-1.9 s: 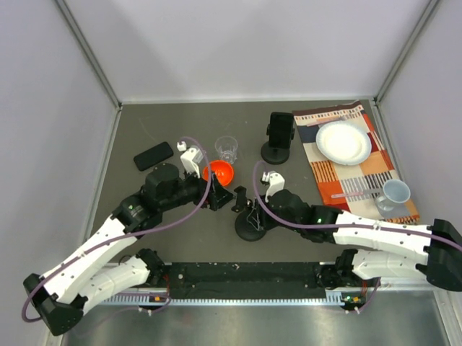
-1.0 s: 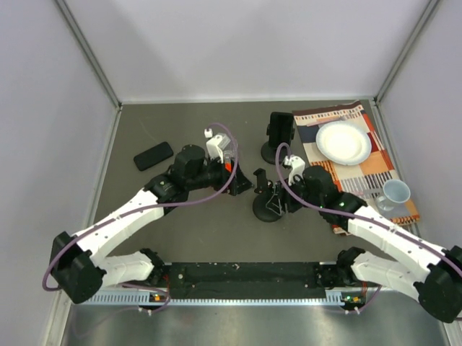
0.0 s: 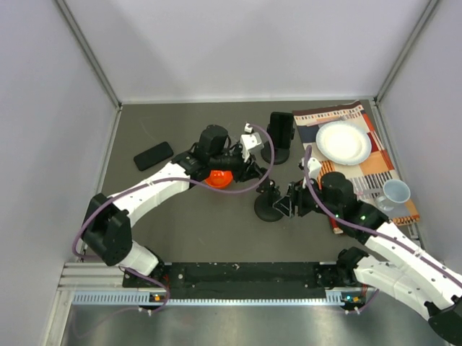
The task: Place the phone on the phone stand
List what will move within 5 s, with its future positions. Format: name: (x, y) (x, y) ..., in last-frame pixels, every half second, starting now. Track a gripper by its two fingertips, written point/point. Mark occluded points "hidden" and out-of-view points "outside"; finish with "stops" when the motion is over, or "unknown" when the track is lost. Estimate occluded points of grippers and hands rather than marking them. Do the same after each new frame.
black round-base phone stand: (269, 197) (269, 198) (265, 199) (261, 200) (257, 199) stops
robot's left gripper: (260, 171)/(262, 175) (256, 176)/(256, 176) (242, 184)/(242, 184) (243, 187)/(243, 187) (243, 187)/(243, 187) (237, 189)/(245, 190) (200, 171)/(219, 170) (168, 158)/(182, 149) (145, 164)/(154, 149) (133, 141)/(142, 129) (135, 147)/(142, 136)
robot's right gripper: (275, 204)/(284, 199) (275, 206)/(284, 202) (272, 207)/(282, 203) (266, 196)/(277, 192) (262, 190)/(265, 189) (260, 192)/(263, 191) (260, 195)/(262, 192) (260, 189)/(263, 186) (264, 193)/(276, 181) (272, 202)/(284, 187) (278, 207)/(290, 190)

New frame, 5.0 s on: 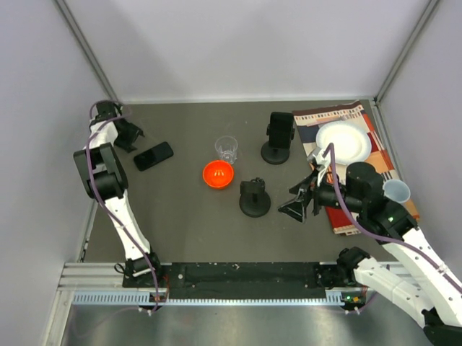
black smartphone: (153, 156) (157, 159) (160, 160) (160, 160) (160, 160) (160, 160) (160, 161) (160, 168) (160, 174) (160, 178) (161, 178)
robot's left gripper: (136, 148)/(142, 137) (146, 170)/(152, 158) (142, 164)/(161, 151) (148, 156)/(170, 153) (150, 164)/(171, 163) (150, 165)/(172, 164) (150, 167)/(170, 165) (153, 166)/(168, 165) (152, 174)/(168, 172) (150, 184)/(171, 181) (151, 180)/(172, 178)

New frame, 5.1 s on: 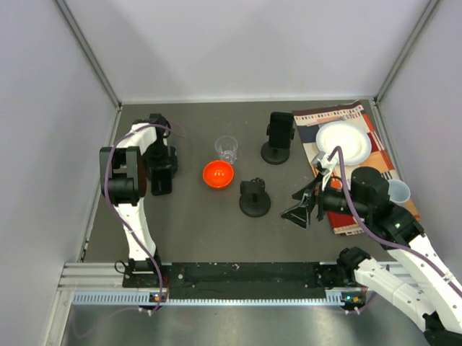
black smartphone: (161, 178) (162, 178) (162, 178) (162, 180) (158, 181) (166, 164) (186, 152) (207, 158) (209, 158) (209, 159) (250, 147)
robot's left gripper: (151, 180)/(172, 178) (150, 180)/(172, 178) (155, 180)/(171, 178) (153, 181)/(170, 179) (149, 182)/(167, 178) (156, 162)/(175, 159) (186, 152)/(204, 156) (201, 156)/(218, 162) (200, 156)/(218, 162) (201, 157)/(218, 164) (212, 146)/(228, 156)
robot's right gripper: (281, 213)/(292, 196) (281, 213)/(293, 196) (281, 213)/(293, 196) (281, 211)/(293, 194) (275, 205)/(287, 190) (269, 174)/(286, 163) (239, 144)/(257, 136) (222, 139)/(235, 136) (214, 144)/(225, 141) (210, 145)/(210, 145) (244, 136)/(245, 136)

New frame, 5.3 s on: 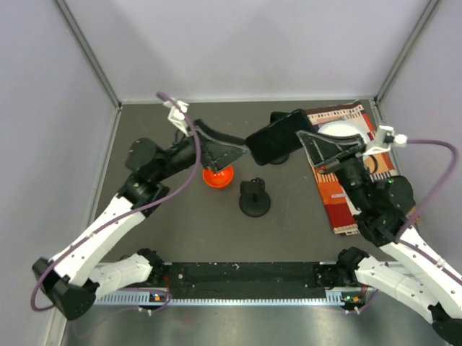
black smartphone: (281, 137) (291, 145) (295, 155) (277, 175) (267, 197) (265, 203) (267, 195) (268, 190) stops
robot's left gripper: (244, 141)/(249, 149) (299, 148)/(298, 155) (299, 156)/(299, 157) (256, 190)/(257, 192) (250, 207)/(250, 209) (250, 210)/(250, 212) (251, 176)/(252, 192) (261, 158)/(263, 173) (265, 164)/(264, 174) (268, 166)/(267, 169) (269, 168)/(267, 174)
robot's right gripper: (301, 129)/(301, 129) (339, 131)/(339, 131) (322, 157)/(328, 147) (282, 217)/(289, 193) (270, 215)/(269, 203) (263, 211)/(263, 210) (269, 203)/(269, 202) (274, 195)/(274, 194) (273, 188)/(273, 188) stops

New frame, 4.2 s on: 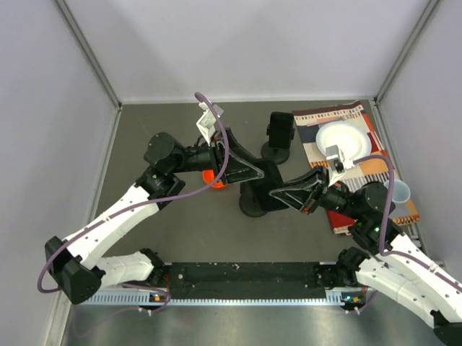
black smartphone: (268, 185) (267, 186) (266, 187) (261, 188) (249, 188) (232, 188) (220, 191) (221, 195) (225, 195) (238, 190) (253, 185)
robot's left gripper: (266, 166)/(265, 173) (269, 167)/(268, 171) (269, 168)/(267, 174) (265, 176)/(264, 181) (259, 180)/(259, 181) (229, 179)/(230, 181) (221, 181)/(222, 183) (222, 184)/(223, 186) (228, 184)/(229, 185) (243, 181)/(243, 183) (256, 173)/(257, 174)
robot's right gripper: (271, 188)/(271, 187) (272, 187)/(272, 186) (270, 187)/(270, 186) (268, 194)/(268, 193) (267, 199)/(271, 183) (274, 197)/(291, 190) (267, 194)/(274, 192) (259, 192)/(267, 190) (263, 190)/(265, 189) (267, 186)/(267, 186) (267, 188)/(267, 188)

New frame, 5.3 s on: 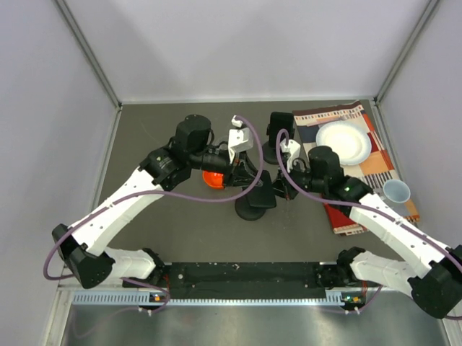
black smartphone: (261, 190) (263, 191) (259, 189) (254, 188) (250, 182) (249, 176) (239, 170) (237, 171) (235, 172) (237, 173) (243, 182)
black round-base phone stand: (252, 200) (251, 200) (250, 200) (248, 199) (246, 195) (243, 192) (231, 190) (231, 190) (231, 190) (232, 189) (239, 196)
robot's left gripper: (263, 180)/(263, 182) (265, 179)/(265, 181) (261, 177)/(261, 179) (257, 178)/(257, 180) (253, 172)/(254, 173) (246, 165)/(247, 165) (236, 161)/(238, 161) (223, 176)/(231, 177) (213, 179)/(236, 180) (231, 187)/(241, 187) (240, 196)/(245, 198)
robot's right gripper: (267, 189)/(267, 189) (265, 188)/(265, 188) (264, 188)/(264, 188) (264, 185)/(264, 185) (267, 178)/(267, 178) (268, 175)/(268, 175) (270, 184)/(270, 184) (258, 187)/(263, 183) (254, 184)/(262, 177) (261, 185)/(269, 177) (263, 189)/(272, 179)

